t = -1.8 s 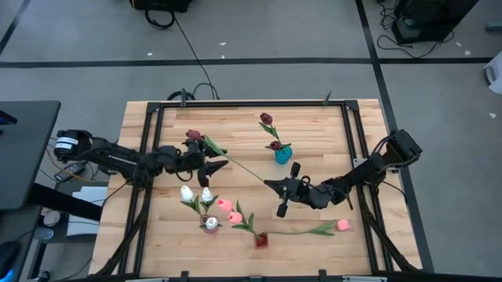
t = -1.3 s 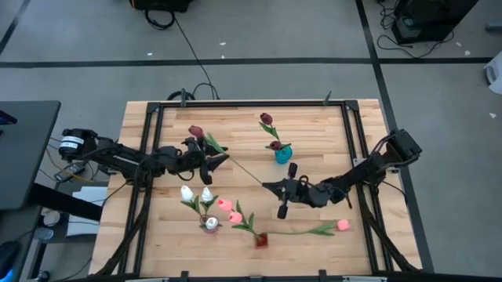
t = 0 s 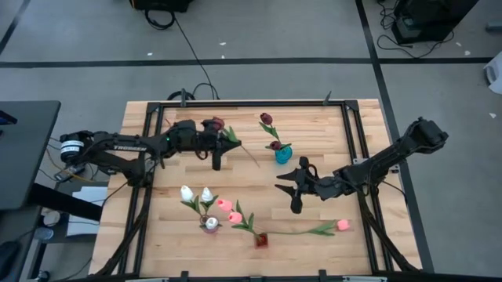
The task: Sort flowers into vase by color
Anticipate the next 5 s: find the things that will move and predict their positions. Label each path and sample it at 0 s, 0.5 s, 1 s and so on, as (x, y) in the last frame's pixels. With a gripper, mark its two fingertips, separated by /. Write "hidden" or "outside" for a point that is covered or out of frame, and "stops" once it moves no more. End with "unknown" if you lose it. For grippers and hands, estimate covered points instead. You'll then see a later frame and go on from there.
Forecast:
dark red tulip: (231, 137) (249, 127) (253, 122) (261, 125) (267, 135) (278, 136) (281, 140) (277, 137) stops
robot's left gripper: (241, 143)/(241, 144) (259, 134)/(259, 134) (262, 125)/(262, 126) (268, 128)/(268, 129) (271, 138)/(271, 139) (279, 141)/(279, 141) (280, 149)/(280, 154) (274, 145)/(273, 155) (265, 146)/(265, 156) (241, 146)/(242, 156) (226, 149)/(228, 160)
robot's right gripper: (274, 185)/(276, 177) (288, 183)/(291, 176) (287, 184)/(290, 177) (286, 183)/(289, 176) (286, 184)/(289, 177) (285, 185)/(288, 178) (285, 185)/(288, 179) (285, 185)/(287, 179) (285, 187)/(287, 180) (286, 196)/(287, 189) (289, 218)/(289, 210)

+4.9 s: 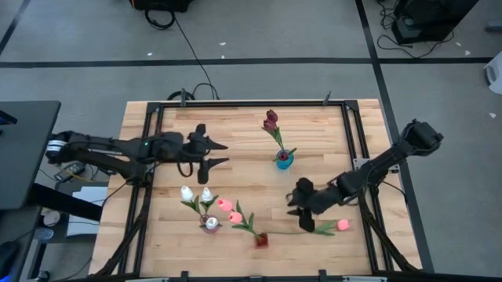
pink tulip: (315, 230) (315, 230) (315, 229) (314, 227) (308, 212) (298, 194) (294, 190) (296, 192) (298, 194) (299, 193) (296, 187)
robot's left gripper: (228, 147)/(229, 157) (224, 148)/(226, 158) (224, 151)/(227, 160) (224, 152)/(227, 161) (219, 155)/(220, 165) (213, 151)/(214, 160) (211, 149)/(212, 159) (212, 151)/(214, 161) (212, 151)/(213, 161) (207, 144)/(209, 154) (207, 142)/(208, 153)
robot's right gripper: (287, 212)/(287, 205) (301, 239)/(300, 231) (314, 235)/(313, 227) (315, 232)/(315, 231) (313, 213)/(313, 213) (294, 197)/(294, 196) (293, 192)/(293, 191) (294, 192)/(294, 191) (297, 197)/(297, 196) (299, 194)/(300, 193) (294, 191)/(294, 190)

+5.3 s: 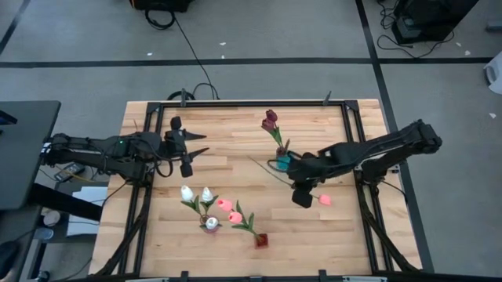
pink tulip: (296, 186) (299, 181) (304, 152) (295, 105) (278, 110) (276, 111) (269, 110) (260, 109) (252, 108) (252, 110) (250, 113)
robot's left gripper: (206, 137)/(209, 147) (207, 139)/(209, 149) (213, 127)/(216, 138) (216, 135)/(218, 146) (222, 127)/(224, 135) (235, 131)/(237, 141) (236, 137)/(236, 137) (230, 132)/(230, 132) (220, 130)/(220, 130) (220, 128)/(220, 129) (220, 133)/(220, 134)
robot's right gripper: (293, 188)/(294, 187) (297, 188)/(297, 187) (301, 149)/(301, 148) (291, 102)/(291, 101) (275, 112)/(275, 111) (268, 116)/(268, 116) (264, 118)/(263, 116) (257, 135)/(254, 124) (257, 142)/(259, 126) (253, 125)/(257, 111) (260, 119)/(263, 107)

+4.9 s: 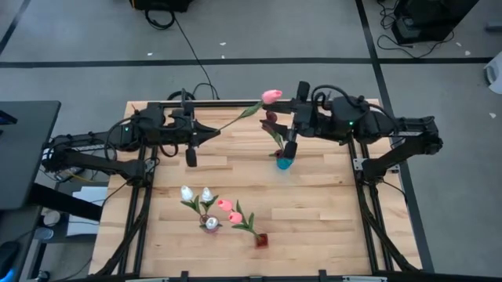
pink tulip: (249, 111) (252, 119) (253, 123) (259, 132) (265, 152) (270, 179) (276, 206) (273, 214) (267, 220) (260, 222) (261, 215)
robot's left gripper: (220, 131)/(220, 132) (220, 134)/(221, 135) (221, 136)/(221, 137) (218, 135)/(218, 141) (203, 129)/(203, 141) (198, 132)/(199, 143) (184, 125)/(185, 137) (184, 125)/(185, 136) (183, 125)/(184, 136) (182, 126)/(183, 137) (176, 132)/(176, 143)
robot's right gripper: (260, 121)/(262, 109) (259, 120)/(262, 108) (260, 115)/(262, 107) (264, 114)/(264, 114) (275, 155)/(275, 154) (288, 193)/(287, 193) (278, 206)/(278, 205) (274, 203)/(273, 202) (265, 215)/(265, 214) (263, 228)/(260, 221) (285, 211)/(282, 199)

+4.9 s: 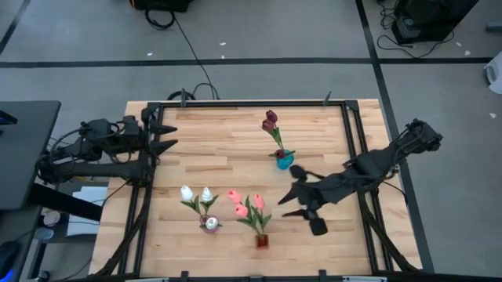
robot's left gripper: (179, 129)/(179, 140) (173, 138)/(173, 148) (185, 147)/(184, 157) (192, 153)/(191, 163) (194, 156)/(193, 165) (192, 150)/(192, 157) (191, 144)/(192, 151) stops
robot's right gripper: (280, 219)/(276, 207) (306, 181)/(305, 170) (322, 163)/(321, 153) (328, 157)/(327, 148) (329, 145)/(330, 137) (324, 142)/(324, 138) stops

